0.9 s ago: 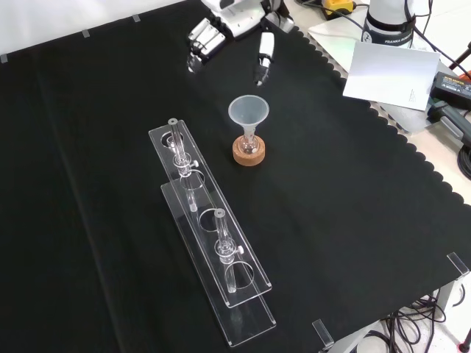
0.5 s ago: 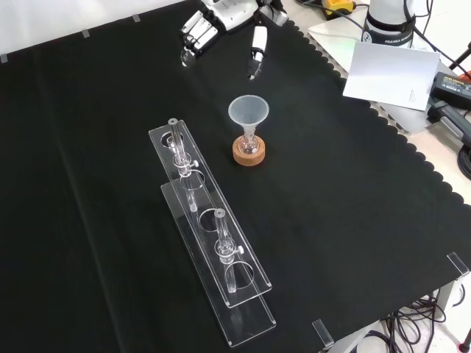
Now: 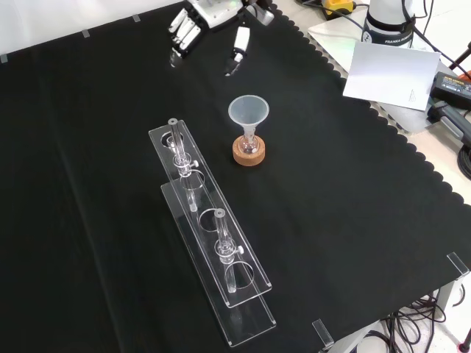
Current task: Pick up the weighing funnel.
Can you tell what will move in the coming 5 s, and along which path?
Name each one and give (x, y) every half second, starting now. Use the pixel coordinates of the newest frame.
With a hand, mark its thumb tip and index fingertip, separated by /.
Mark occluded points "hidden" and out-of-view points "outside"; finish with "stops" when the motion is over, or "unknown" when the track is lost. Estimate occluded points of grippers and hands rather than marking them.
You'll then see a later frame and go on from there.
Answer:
white five-fingered robot hand: (227, 74)/(174, 65) (209, 82)/(157, 74) (202, 100)/(151, 96) (201, 118)/(153, 117) (205, 130)/(158, 130) (204, 135)/(159, 136) (202, 139)/(157, 141) (199, 143)/(155, 147) (199, 143)/(159, 145) stops

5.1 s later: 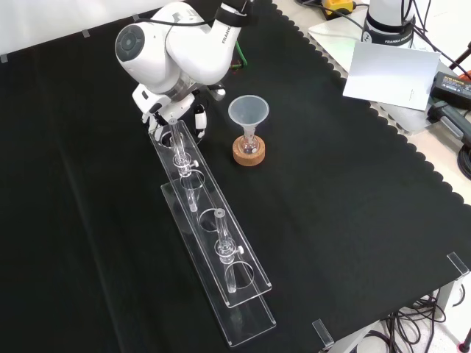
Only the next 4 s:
clear glass weighing funnel: (173, 146) (173, 146) (173, 146) (173, 146) (173, 146) (174, 145) (176, 140) (176, 126) (178, 103)
white five-fingered robot hand: (197, 143)/(160, 145) (197, 146)/(158, 146) (197, 146)/(158, 146) (197, 146)/(158, 146) (199, 147)/(158, 148) (198, 145)/(158, 145) (196, 141)/(159, 138) (195, 126)/(161, 124) (197, 103)/(162, 100)

